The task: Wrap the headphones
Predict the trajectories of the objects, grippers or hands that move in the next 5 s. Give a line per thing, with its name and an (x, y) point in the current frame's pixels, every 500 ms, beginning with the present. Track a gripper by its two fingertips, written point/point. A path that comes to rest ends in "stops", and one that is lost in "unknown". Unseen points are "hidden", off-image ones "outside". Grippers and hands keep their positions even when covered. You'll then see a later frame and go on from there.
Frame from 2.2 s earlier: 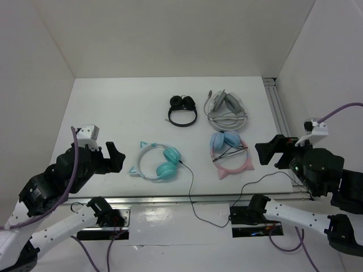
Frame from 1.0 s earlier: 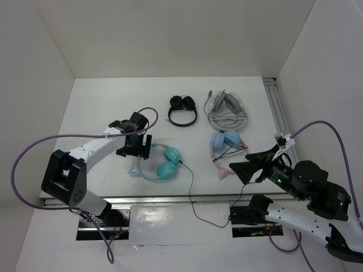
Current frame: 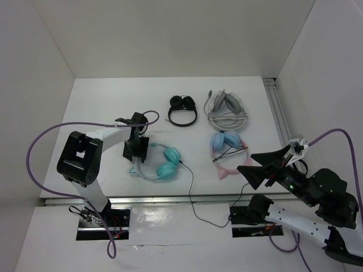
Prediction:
teal cat-ear headphones with cable: (157, 162) (159, 161) (149, 145) (124, 122) (110, 109) (108, 94) (103, 84) (117, 96) (154, 132) (178, 157) (180, 162)
robot's left gripper: (132, 160)/(143, 161) (139, 162)/(140, 162) (132, 142)/(133, 142) (93, 124)/(94, 124) (78, 118)/(79, 118) (81, 101)/(82, 101) (78, 93)/(79, 93) (87, 101)/(88, 101) (130, 125)/(131, 126) (159, 141)/(160, 142) (171, 149)/(171, 149)
robot's right gripper: (238, 165)/(250, 154) (245, 163)/(257, 152) (212, 159)/(226, 147) (174, 144)/(190, 128) (176, 126)/(176, 126) (186, 131)/(189, 129) (193, 132)/(201, 128) (203, 131)/(203, 131) (214, 115)/(214, 115) (198, 126)/(198, 126) (196, 121)/(196, 121)

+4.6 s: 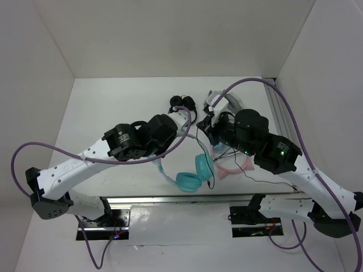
teal cat-ear headphones with cable: (183, 162) (179, 162) (171, 160) (144, 130) (143, 109) (144, 98) (153, 125) (167, 163) (169, 183) (167, 193) (165, 175)
robot's left gripper: (165, 143)/(165, 144) (169, 147)/(169, 148) (150, 138)/(151, 139) (124, 121)/(124, 121) (109, 105)/(109, 105) (118, 105)/(119, 105) (123, 123)/(124, 123) (142, 154)/(142, 154) (145, 167)/(146, 168) (151, 173)/(152, 174) (138, 158)/(139, 159)
robot's right gripper: (197, 124)/(197, 124) (198, 123)/(198, 123) (199, 125)/(199, 125) (187, 139)/(187, 139) (170, 166)/(170, 166) (159, 195)/(159, 195) (162, 190)/(162, 190) (181, 166)/(181, 166) (196, 152)/(196, 152) (198, 148)/(198, 148) (195, 132)/(196, 131)

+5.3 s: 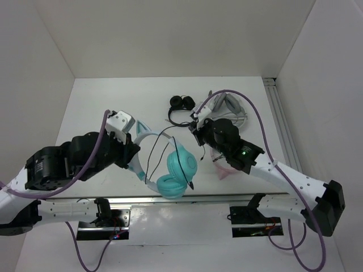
teal cat-ear headphones with cable: (164, 162) (174, 142) (179, 127) (177, 124) (170, 119) (161, 113) (156, 108) (162, 121) (160, 131) (169, 164) (175, 179)
robot's left gripper: (138, 146)/(139, 146) (139, 125)/(139, 125) (150, 120)/(151, 120) (148, 118)/(149, 118) (145, 116)/(145, 116) (132, 115)/(133, 115) (131, 114)/(131, 113) (138, 125)/(139, 125) (136, 132)/(137, 132) (147, 155)/(147, 155) (158, 165)/(158, 165)
robot's right gripper: (189, 128)/(190, 127) (180, 136)/(180, 136) (177, 139)/(179, 137) (176, 140)/(177, 138) (177, 142)/(178, 142) (174, 155)/(174, 154) (168, 172)/(168, 172) (166, 168)/(167, 167) (161, 179)/(162, 178) (170, 169)/(170, 168) (176, 169)/(176, 168)

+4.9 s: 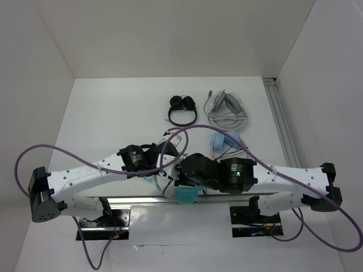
teal cat-ear headphones with cable: (175, 179) (177, 178) (183, 168) (186, 163) (186, 162) (176, 180) (171, 172) (172, 161) (179, 151) (174, 150) (178, 148)
robot's left gripper: (158, 164)/(159, 164) (157, 163)/(157, 164) (163, 161)/(164, 162) (163, 156)/(163, 156) (164, 157)/(164, 157) (156, 164)/(156, 165) (148, 167)/(148, 167) (155, 154)/(156, 154) (160, 145)/(160, 145) (152, 151)/(152, 151) (159, 154)/(160, 154)
robot's right gripper: (176, 170)/(177, 169) (186, 158)/(186, 157) (190, 149)/(191, 148) (196, 134)/(198, 131) (198, 135)/(202, 130) (205, 124)/(214, 117) (206, 121)/(216, 115) (209, 110)/(228, 103) (214, 114)/(236, 108) (215, 115)/(237, 109) (217, 116)/(240, 111)

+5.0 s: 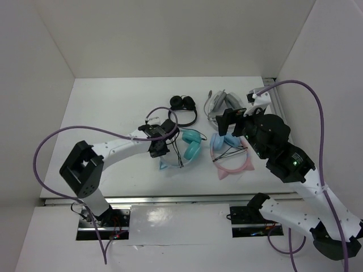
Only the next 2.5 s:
robot's left gripper: (159, 154)/(160, 154) (161, 147)/(161, 147) (164, 152)/(168, 152) (148, 149)/(165, 146) (120, 135)/(140, 134) (95, 159)/(114, 158)
robot's right gripper: (217, 116)/(240, 111) (217, 119)/(240, 113) (216, 119)/(238, 113) (214, 120)/(236, 114) (224, 124)/(246, 121) (246, 139)/(269, 136)

